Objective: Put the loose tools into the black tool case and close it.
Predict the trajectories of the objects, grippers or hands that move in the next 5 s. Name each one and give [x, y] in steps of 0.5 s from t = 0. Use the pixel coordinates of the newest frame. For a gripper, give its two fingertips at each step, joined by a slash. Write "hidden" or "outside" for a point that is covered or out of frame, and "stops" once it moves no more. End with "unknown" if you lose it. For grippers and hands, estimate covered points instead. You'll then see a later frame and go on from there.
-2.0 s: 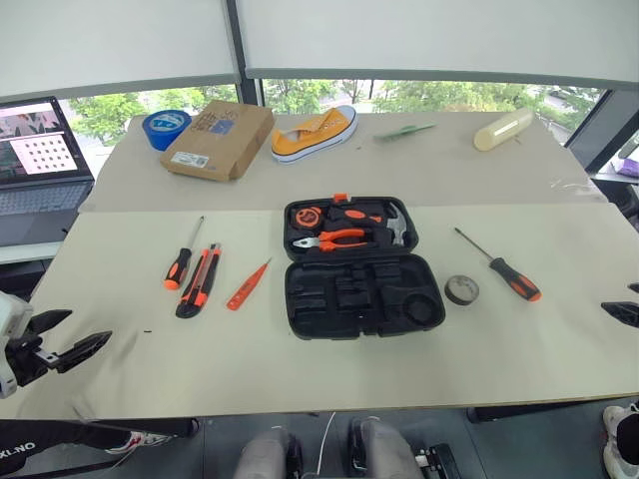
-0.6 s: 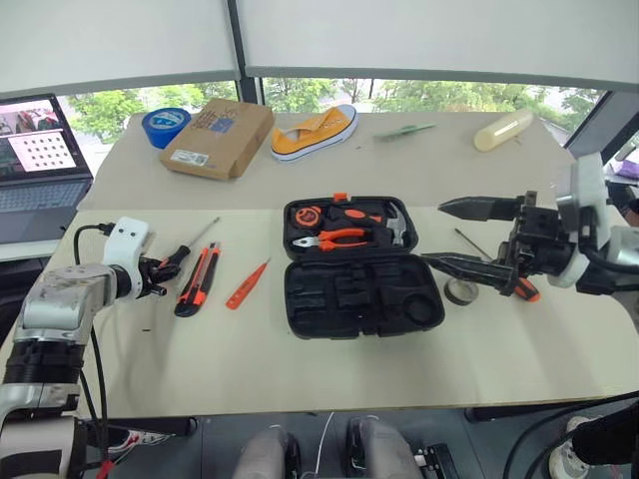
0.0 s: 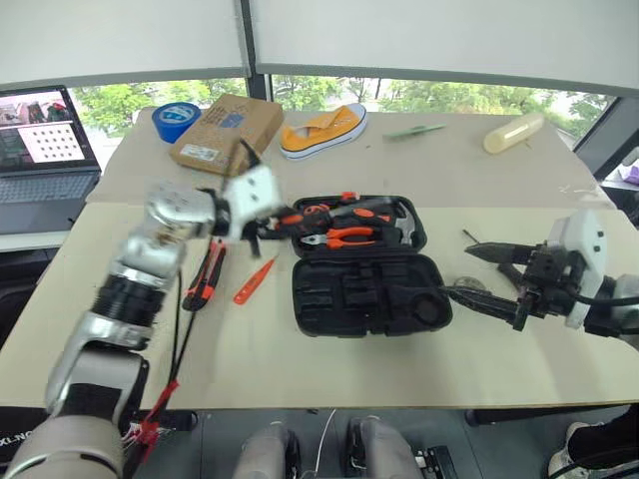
small black and orange screwdriver: [321, 217] [343, 258] [345, 263] [346, 268] stops
large black and orange screwdriver: [511, 272] [511, 272] [513, 273] [515, 274] [516, 274] [514, 273] [513, 272] [497, 272] [460, 273] [422, 274] [397, 274]
left gripper: [303, 215]/[306, 228] [326, 253]/[324, 266] [332, 254]/[330, 264] [339, 254]/[336, 261] [342, 260]/[339, 272] [334, 260]/[331, 289] [327, 261]/[324, 306] [320, 262]/[319, 311] [310, 265]/[309, 314] [300, 269]/[299, 317] [297, 269]/[297, 317]
right gripper: [464, 249]/[439, 288] [482, 250]/[452, 287] [481, 249]/[451, 286] [481, 248]/[451, 284] [491, 251]/[462, 285] [519, 261]/[487, 288] [546, 271]/[513, 291] [534, 272]/[507, 287] [492, 270]/[478, 287] [450, 268]/[449, 286] [419, 262]/[421, 283]

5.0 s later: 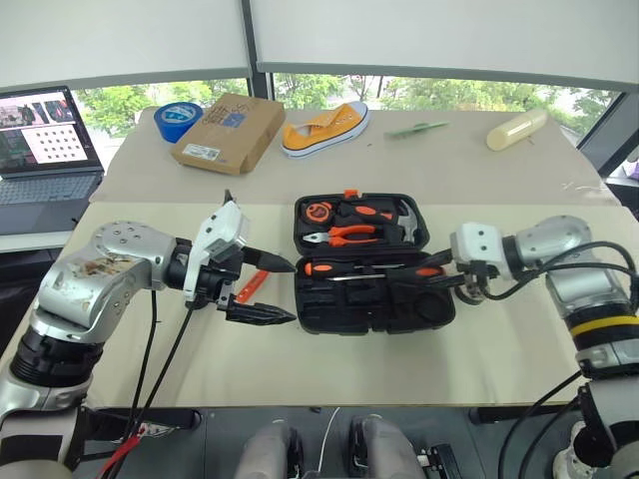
large black and orange screwdriver: [397, 274] [389, 276] [388, 276] [382, 277] [384, 277] [396, 279] [391, 278] [394, 279] [397, 279] stops
orange voltage tester pen: [256, 281] [255, 281] [254, 281] [252, 282] [251, 282] [264, 278] [258, 279] [266, 261] [285, 231] [336, 274] [348, 289]
left gripper: [297, 269]/[297, 317] [298, 266]/[299, 314] [296, 262]/[296, 310] [296, 261]/[298, 308] [186, 287]/[212, 316] [171, 268]/[199, 302] [231, 261]/[257, 280] [251, 265]/[270, 275] [275, 228]/[281, 240] [326, 267]/[329, 280] [340, 282]/[341, 295]
right gripper: [419, 262]/[421, 283] [412, 253]/[414, 287] [390, 262]/[390, 268] [385, 271]/[386, 277] [415, 237]/[410, 265] [417, 241]/[411, 287] [407, 241]/[396, 289] [415, 252]/[399, 297] [441, 273]/[423, 316] [444, 282]/[424, 324] [445, 281]/[424, 321]

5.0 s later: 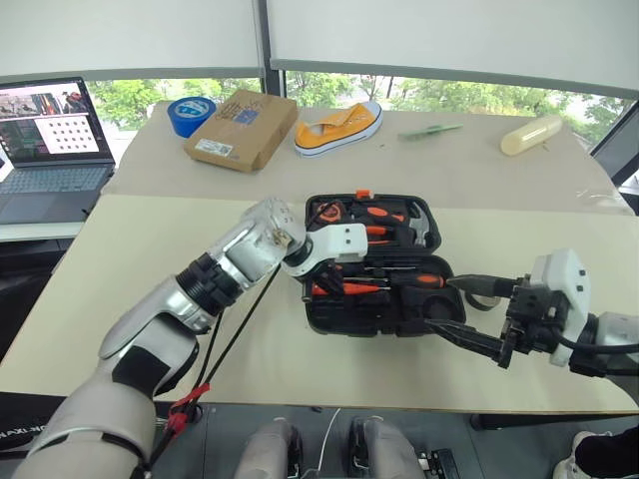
orange and black utility knife: hidden hidden hidden [218, 271] [217, 272] [216, 272] [214, 272] [211, 273] [292, 219] [365, 304] [359, 313]
left gripper: [340, 282]/[341, 295] [340, 275]/[342, 303] [351, 274]/[349, 279] [355, 284]/[352, 288] [328, 282]/[330, 289] [258, 270]/[275, 283] [189, 258]/[220, 278] [203, 279]/[229, 287] [281, 216]/[292, 239] [339, 299]/[345, 317] [341, 310]/[347, 328]
right gripper: [445, 281]/[424, 321] [448, 277]/[424, 316] [450, 274]/[425, 312] [453, 270]/[427, 308] [440, 266]/[418, 306] [412, 257]/[397, 300] [383, 248]/[376, 295] [375, 255]/[365, 301] [416, 269]/[403, 311] [438, 285]/[418, 324] [445, 286]/[422, 324]

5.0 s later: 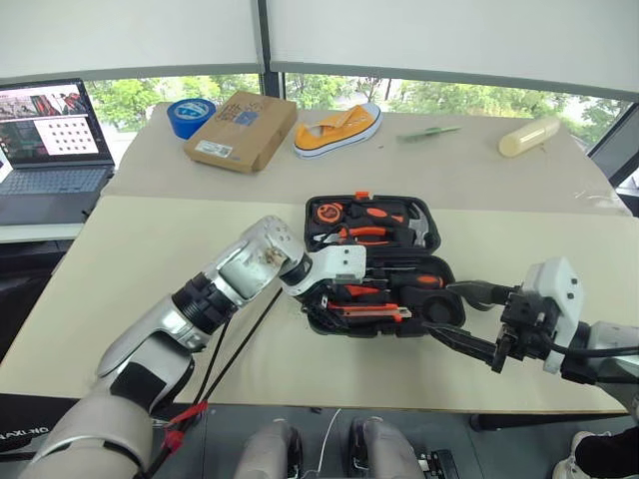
left gripper: [341, 310]/[347, 328] [344, 279]/[343, 304] [325, 296]/[328, 308] [326, 303]/[328, 311] [337, 260]/[337, 269] [334, 302]/[335, 310] [337, 314]/[338, 322] [351, 303]/[351, 311] [355, 304]/[353, 311] stops

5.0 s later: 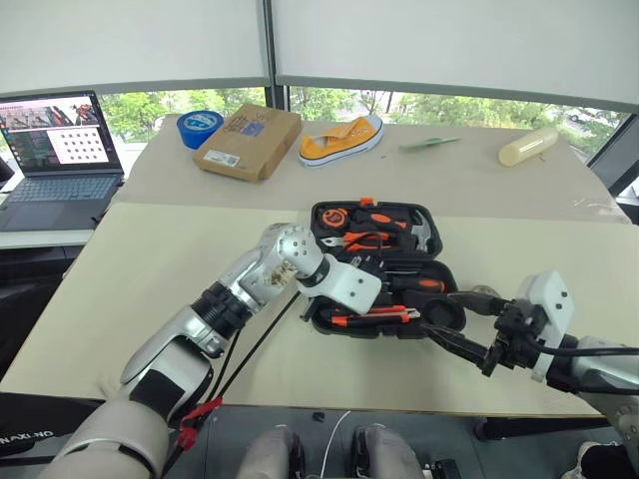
black electrical tape roll: [484, 300] [484, 302] [484, 300] [483, 298] [484, 297] [475, 295] [451, 293] [443, 309] [442, 312] [442, 312] [443, 318]
left gripper: [356, 308]/[354, 315] [357, 310]/[355, 317] [358, 310]/[358, 318] [330, 246]/[329, 268] [324, 253]/[325, 296] [323, 261]/[326, 312] [323, 261]/[326, 312] [323, 261]/[326, 311] [317, 258]/[320, 303] [284, 249]/[293, 265] [305, 270]/[303, 277]
right gripper: [447, 295]/[420, 325] [447, 297]/[419, 326] [449, 290]/[421, 320] [526, 285]/[494, 310] [509, 288]/[483, 316] [476, 292]/[460, 314] [451, 293]/[440, 309] [442, 310]/[431, 322] [441, 297]/[436, 324] [487, 253]/[477, 261] [449, 273]/[450, 280]

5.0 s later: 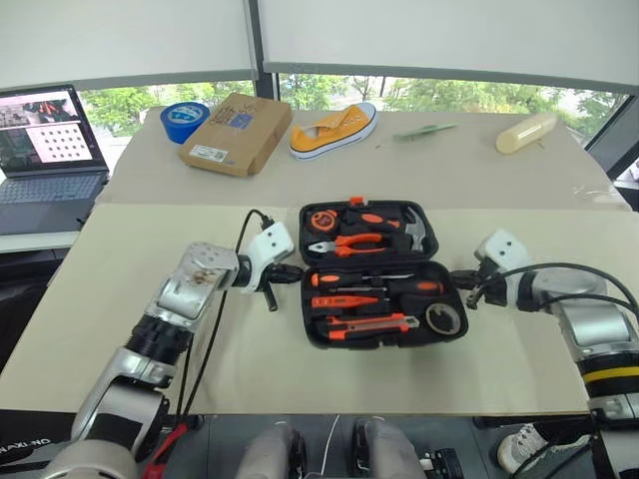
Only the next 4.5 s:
black tool case: [378, 276] [368, 310] [368, 310] [368, 310] [366, 308] [367, 278] [367, 239] [366, 262] [365, 285] [365, 300]
small black and orange screwdriver: [350, 279] [339, 310] [339, 310] [339, 310] [337, 310] [338, 288] [338, 260] hidden hidden hidden
large black and orange screwdriver: [398, 288] [390, 323] [390, 323] [390, 323] [388, 323] [387, 300] [385, 270] hidden hidden hidden
orange voltage tester pen: [345, 301] [332, 335] [332, 335] [332, 335] [330, 335] [332, 312] [333, 282] hidden hidden hidden
orange and black utility knife: [365, 327] [352, 366] [352, 366] [352, 366] [350, 366] [351, 340] [352, 306] hidden hidden hidden
black electrical tape roll: [443, 318] [436, 362] [436, 362] [436, 362] [433, 362] [430, 334] [426, 299] hidden hidden hidden
left gripper: [305, 270]/[303, 277] [298, 293]/[296, 300] [294, 266]/[301, 273] [288, 253]/[302, 259] [295, 249]/[297, 256] [294, 227]/[296, 234] [293, 199]/[295, 206] [301, 212]/[302, 218] [310, 225]/[309, 231] [315, 238]/[312, 243]
right gripper: [449, 273]/[450, 280] [445, 305]/[446, 313] [449, 257]/[432, 269] [444, 239]/[421, 250] [425, 250]/[420, 258] [429, 228]/[424, 235] [433, 200]/[428, 206] [423, 259]/[418, 265] [412, 319]/[408, 324] [400, 354]/[396, 359]

